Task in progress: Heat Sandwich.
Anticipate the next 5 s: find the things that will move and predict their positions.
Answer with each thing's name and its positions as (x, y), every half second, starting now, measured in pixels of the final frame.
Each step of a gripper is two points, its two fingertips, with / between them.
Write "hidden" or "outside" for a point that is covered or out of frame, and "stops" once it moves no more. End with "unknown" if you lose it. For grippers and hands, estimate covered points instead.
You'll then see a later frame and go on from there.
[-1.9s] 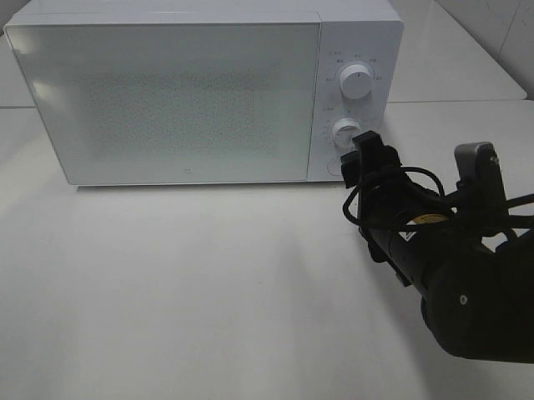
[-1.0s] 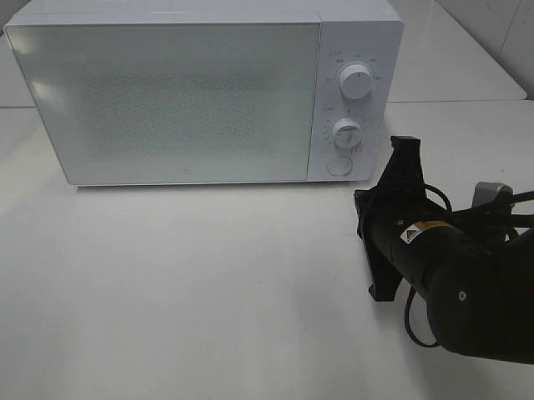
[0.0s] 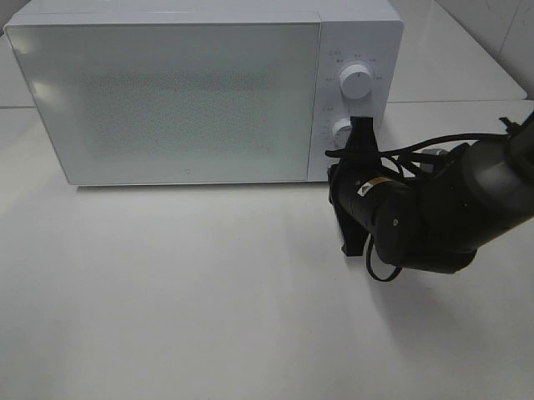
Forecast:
white microwave door: (177, 103) (177, 103) (177, 103) (177, 103) (167, 125) (125, 165) (96, 187) (85, 196) stops
right gripper: (338, 168)/(339, 174) (339, 165)/(340, 171) (341, 163)/(342, 169) (341, 164)/(341, 170) (338, 165)/(338, 171) (336, 165)/(337, 171) (337, 162)/(338, 168) (339, 157)/(340, 162) (333, 164)/(343, 185) (326, 171)/(347, 208) (325, 188)/(354, 238)

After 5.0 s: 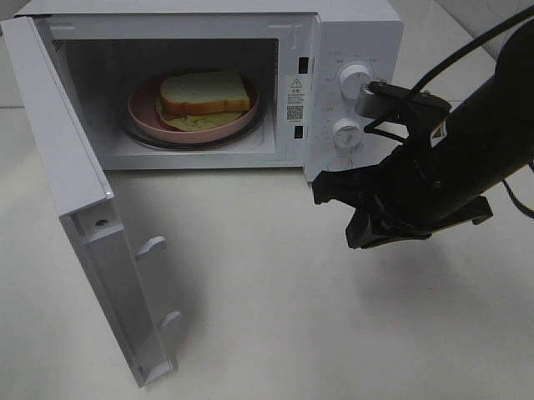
right gripper: (325, 188)/(354, 238) (352, 222)/(369, 256) (377, 246)/(384, 272) (392, 225)/(399, 280) (374, 194)/(385, 262) (311, 152)/(325, 208) (262, 127)/(272, 172) (231, 115)/(239, 158) (213, 111)/(218, 150) (210, 120)/(213, 149) (212, 130)/(213, 144)

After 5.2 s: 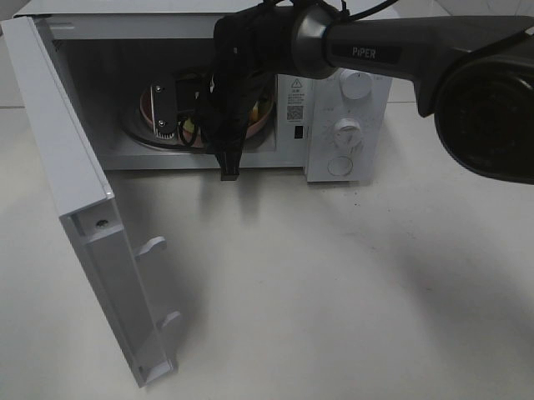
pink plate with sandwich: (207, 108) (207, 111) (205, 113) (202, 115) (198, 123) (215, 135) (250, 152) (298, 169) (354, 191) (431, 210) (505, 205)
right gripper: (213, 133)/(214, 143) (214, 135)/(214, 145) (217, 138)/(216, 148) (223, 141)/(221, 151) (233, 149)/(230, 159) (260, 162)/(256, 172) (304, 179)/(301, 190) (364, 197)/(361, 208) (433, 221)/(430, 233) (499, 246)/(496, 258) outside

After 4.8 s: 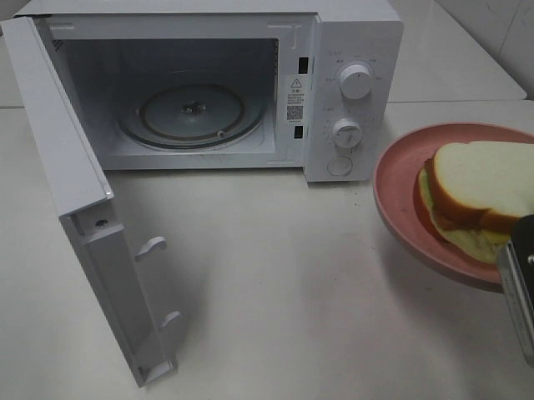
pink plate with sandwich: (486, 207) (532, 203) (532, 200) (532, 196) (532, 212) (532, 225) (532, 237) (532, 250) stops
right gripper: outside outside outside (514, 204)/(509, 213) (531, 223)/(526, 233) (525, 237)/(519, 246) (518, 250)/(512, 259) (512, 263)/(506, 272) (516, 254)/(489, 267) (522, 235)/(469, 257) (532, 229)/(517, 248)

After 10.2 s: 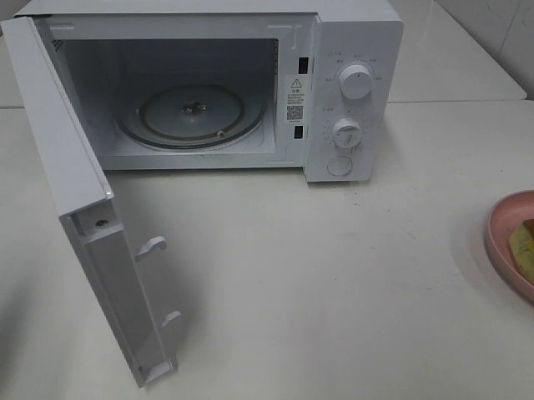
white microwave door: (85, 196) (85, 196) (87, 195) (107, 181) (160, 137) (175, 112) (176, 108) (176, 106) stops
left gripper: outside outside outside (50, 124)/(55, 131) (116, 113)/(120, 119) (175, 101)/(179, 107) (224, 90)/(228, 95) (253, 83)/(257, 88) (283, 77)/(287, 82) (287, 72)/(292, 77) (264, 71)/(270, 76)

